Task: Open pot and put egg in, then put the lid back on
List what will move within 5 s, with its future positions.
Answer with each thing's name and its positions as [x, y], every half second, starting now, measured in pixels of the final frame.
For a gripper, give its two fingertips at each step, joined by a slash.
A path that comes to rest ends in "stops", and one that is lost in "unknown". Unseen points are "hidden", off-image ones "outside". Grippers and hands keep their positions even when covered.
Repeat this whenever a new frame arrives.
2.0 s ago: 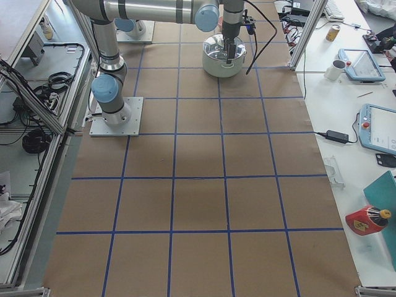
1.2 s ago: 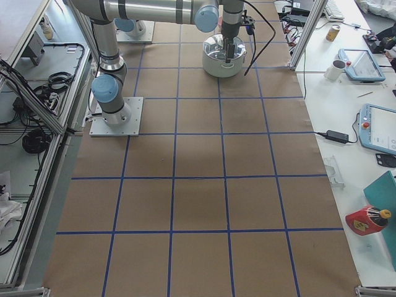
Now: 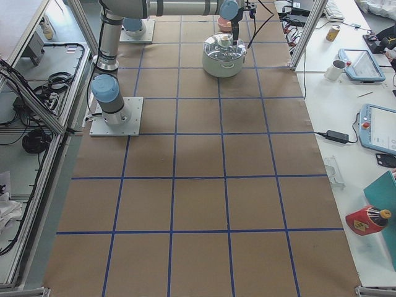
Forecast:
glass pot lid: [224, 46] [224, 46] [224, 46] [225, 44] [227, 42] [229, 44] [235, 56] [236, 63] [236, 70] [236, 76] [236, 78]
robot's left gripper: [232, 2]/[229, 10] [236, 5]/[231, 13] [235, 12]/[229, 19] [233, 16]/[227, 22] [230, 20]/[224, 26] [228, 24]/[223, 29] [228, 25]/[223, 30] [226, 28]/[224, 30] [227, 25]/[225, 27] [227, 9]/[225, 12] [225, 11]/[223, 14]
robot's right gripper: [233, 35]/[234, 45] [229, 32]/[229, 42] [225, 36]/[225, 45] [223, 38]/[223, 46] [223, 38]/[224, 43] [228, 34]/[229, 40] [234, 45]/[235, 51] [234, 61]/[237, 68] [233, 66]/[237, 73] stops

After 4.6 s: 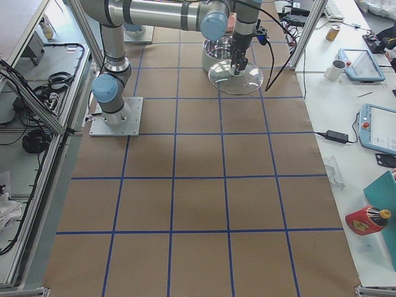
glass pot lid: [236, 77] [236, 78] [236, 79] [235, 80] [235, 80] [235, 79] [235, 76] [235, 74] [230, 58] [228, 48] [227, 42]
robot's left gripper: [226, 7]/[224, 10] [224, 13]/[223, 17] [220, 33]/[219, 36] [224, 44]/[223, 48] [222, 50]/[221, 54] [220, 54]/[219, 57] [221, 51]/[220, 56] [223, 26]/[221, 35] outside/[213, 0] outside outside
robot's right gripper: [233, 68]/[236, 75] [233, 69]/[236, 76] [233, 69]/[237, 76] [233, 70]/[236, 77] [233, 71]/[236, 78] [233, 71]/[236, 78] [233, 71]/[236, 78] [232, 67]/[235, 74] [228, 50]/[231, 56] [226, 38]/[229, 43] [224, 34]/[227, 40]

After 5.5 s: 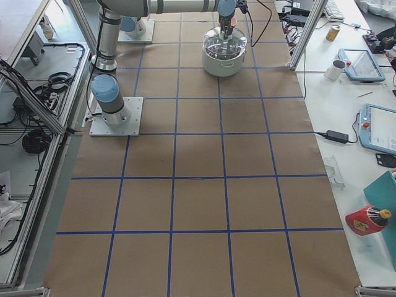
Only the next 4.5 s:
robot's right gripper: [223, 34]/[225, 39] [222, 36]/[225, 41] [222, 38]/[225, 44] [222, 39]/[225, 44] [222, 39]/[225, 45] [221, 40]/[225, 45] [221, 39]/[225, 46] [221, 31]/[228, 41] [226, 35]/[230, 46] [231, 49]/[232, 61]

